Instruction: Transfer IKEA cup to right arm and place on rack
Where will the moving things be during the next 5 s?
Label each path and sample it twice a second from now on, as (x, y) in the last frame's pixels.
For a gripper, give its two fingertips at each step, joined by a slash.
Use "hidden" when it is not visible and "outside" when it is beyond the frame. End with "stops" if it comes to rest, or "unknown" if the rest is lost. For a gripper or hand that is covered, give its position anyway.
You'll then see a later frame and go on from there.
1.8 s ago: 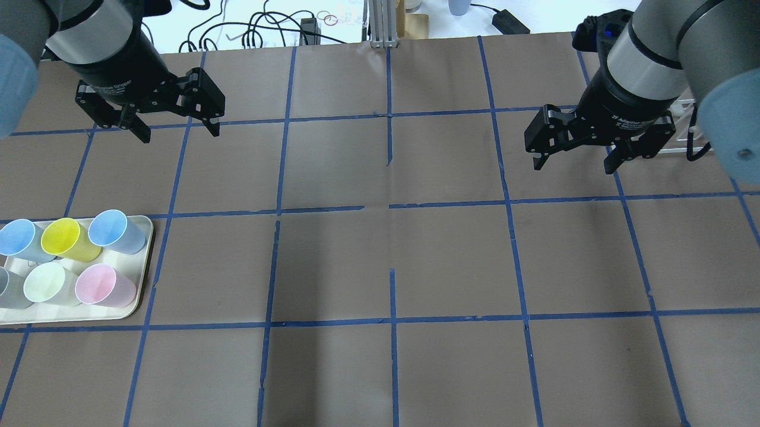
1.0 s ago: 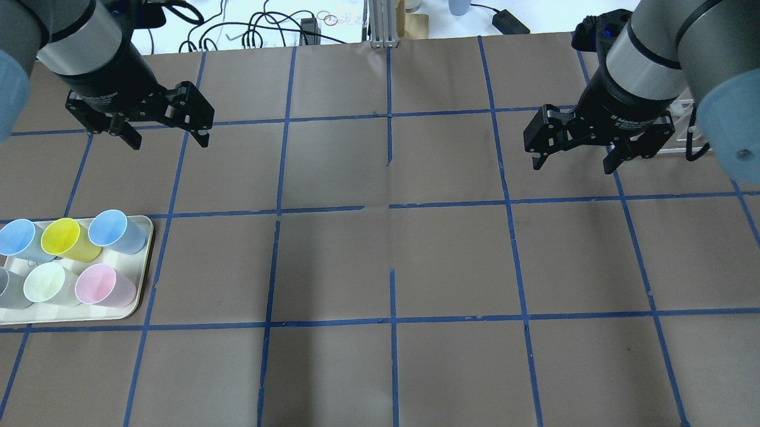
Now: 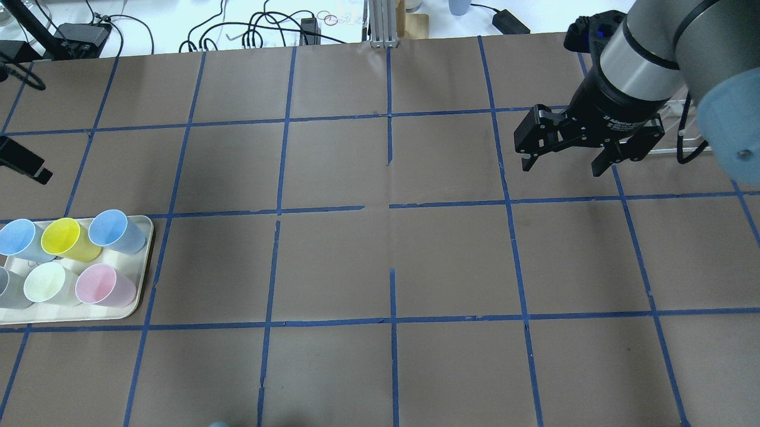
light blue cup: (26, 241) (26, 241) (26, 241) (26, 241) (26, 241) (26, 241) (26, 241) (24, 239) (28, 221) (46, 182) (73, 140)
robot's left gripper: outside/(44, 178) outside/(33, 221) (29, 209)/(54, 236) (20, 202)/(44, 230) outside/(19, 233) outside/(12, 231) (1, 223)/(21, 240) (16, 233)/(17, 234) outside/(0, 219) outside (64, 151)/(64, 150)
robot's right gripper: (525, 165)/(588, 171) (449, 143)/(502, 165) (393, 108)/(437, 151) (364, 74)/(389, 135) (375, 39)/(382, 110) (375, 53)/(380, 118) stops

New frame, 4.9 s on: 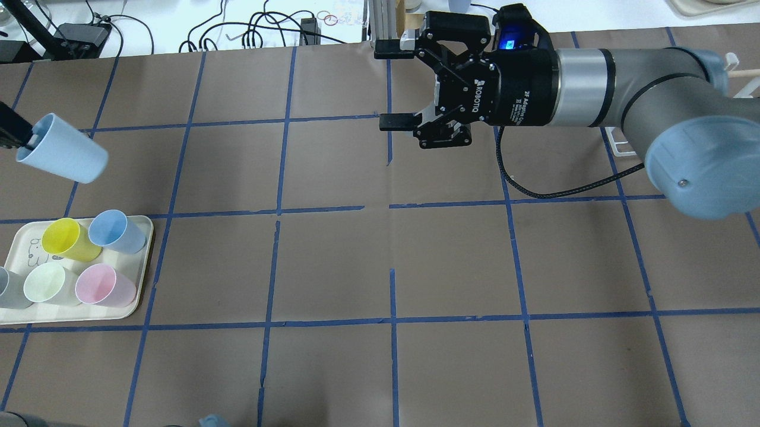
light blue cup: (62, 148) (146, 90) (225, 50) (284, 51) (305, 50) (326, 50) (335, 50) (334, 51) (334, 52) (353, 42) (391, 30)
robot's left gripper: (49, 157)/(50, 156) (144, 107)/(144, 105) (222, 72)/(222, 70) (290, 79)/(290, 76) (317, 78)/(317, 76) (330, 79)/(330, 77) (333, 80)/(333, 78) (333, 81)/(334, 78) (333, 81)/(334, 77) (328, 96)/(329, 53) (316, 102)/(319, 35)
robot's right gripper: (374, 53)/(379, 119) (375, 53)/(379, 120) (378, 50)/(380, 116) (379, 27)/(375, 99) (372, 28)/(368, 100) (370, 12)/(366, 88) (362, 14)/(360, 91) (352, 23)/(352, 94) (348, 30)/(347, 86) (357, 26)/(356, 81) outside/(408, 51)

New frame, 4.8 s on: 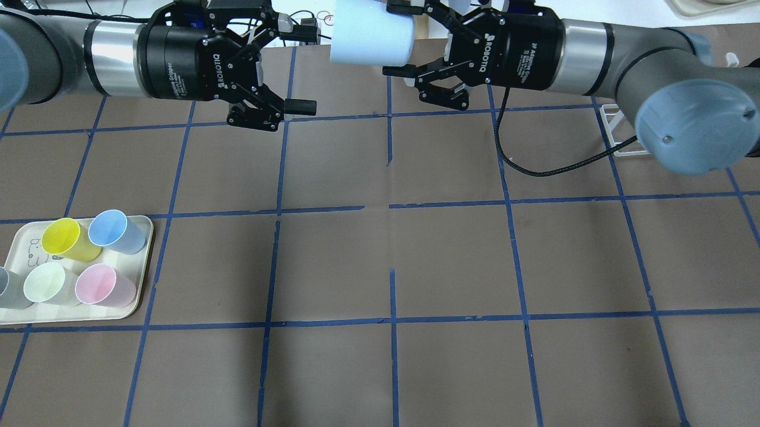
light blue cup: (372, 32) (418, 27) (491, 102) (590, 135) (664, 123) (700, 109) (697, 107) (691, 107) (683, 110) (676, 117) (672, 121)
robot's left gripper: (319, 104)/(321, 38) (304, 112)/(317, 52) (261, 135)/(299, 97) (212, 115)/(269, 97) (172, 112)/(233, 102) (170, 123)/(231, 114) stops
robot's right gripper: (387, 9)/(383, 65) (436, 3)/(433, 57) (492, 87)/(512, 120) (581, 135)/(617, 146) (667, 109)/(708, 117) (693, 95)/(734, 102) (691, 93)/(731, 99) (681, 95)/(720, 101) (674, 98)/(711, 104) (667, 106)/(703, 112) (663, 110)/(699, 116)

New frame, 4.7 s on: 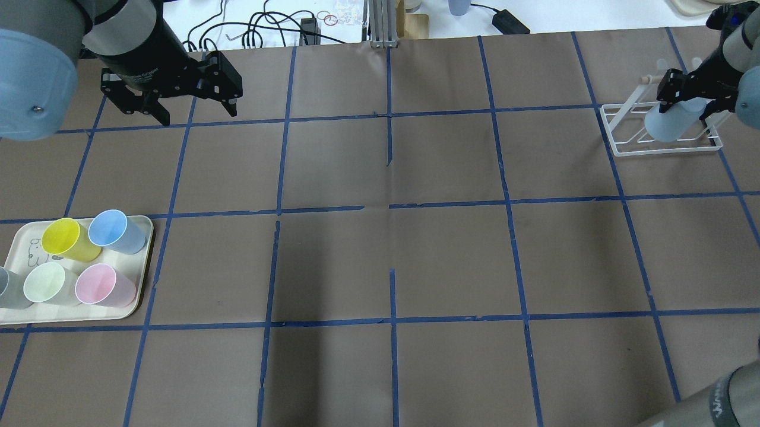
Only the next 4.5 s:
robot's right gripper: (666, 108)/(701, 114) (662, 111)/(697, 117) (661, 111)/(696, 118) (659, 106)/(708, 114) (670, 100)/(725, 109) (631, 105)/(691, 114) (556, 133)/(620, 139) (526, 169)/(593, 173) (531, 185)/(598, 185) (543, 183)/(610, 185)

